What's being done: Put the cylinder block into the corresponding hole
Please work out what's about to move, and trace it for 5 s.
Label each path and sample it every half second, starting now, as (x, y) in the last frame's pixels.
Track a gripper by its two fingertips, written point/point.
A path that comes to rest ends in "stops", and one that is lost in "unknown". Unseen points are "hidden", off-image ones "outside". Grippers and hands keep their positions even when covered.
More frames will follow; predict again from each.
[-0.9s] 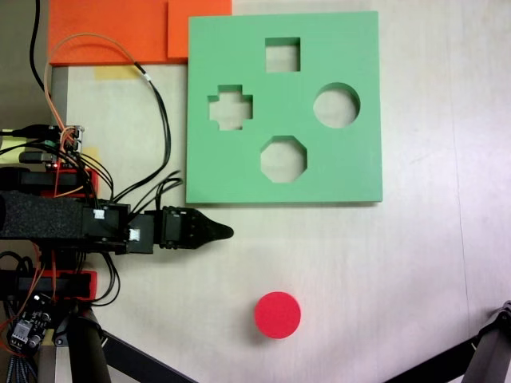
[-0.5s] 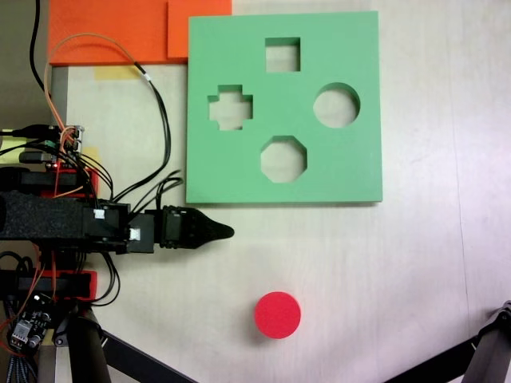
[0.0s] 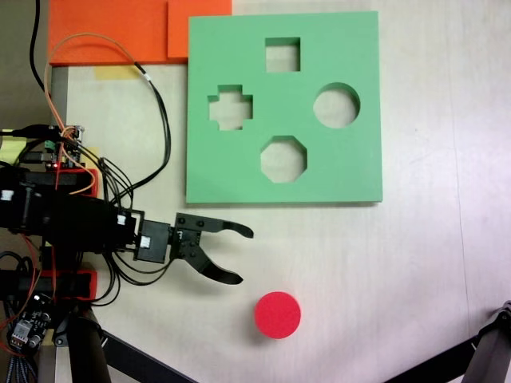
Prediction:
red cylinder block: (278, 315) (278, 315) (280, 316) (286, 298) (304, 232) (313, 139) (325, 100) (337, 98) stops
gripper: (249, 277)/(254, 245) (259, 315)/(272, 272) (277, 342)/(293, 299) (290, 354)/(306, 313) (311, 308)/(318, 265) (347, 129)/(325, 91) (355, 118)/(333, 82) (372, 115)/(351, 80) (369, 111)/(347, 78) (337, 133)/(309, 96) (256, 191)/(253, 190)

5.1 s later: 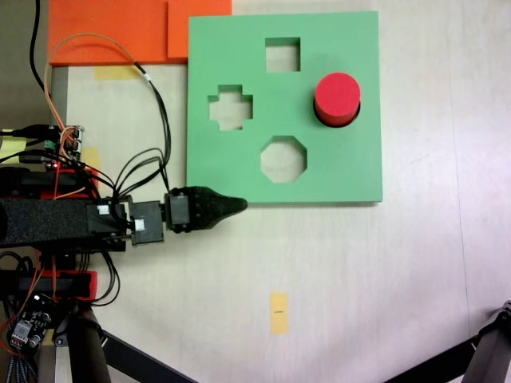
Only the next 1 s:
gripper: (252, 202)/(248, 204) (231, 239)/(214, 238) (231, 239)/(213, 238)

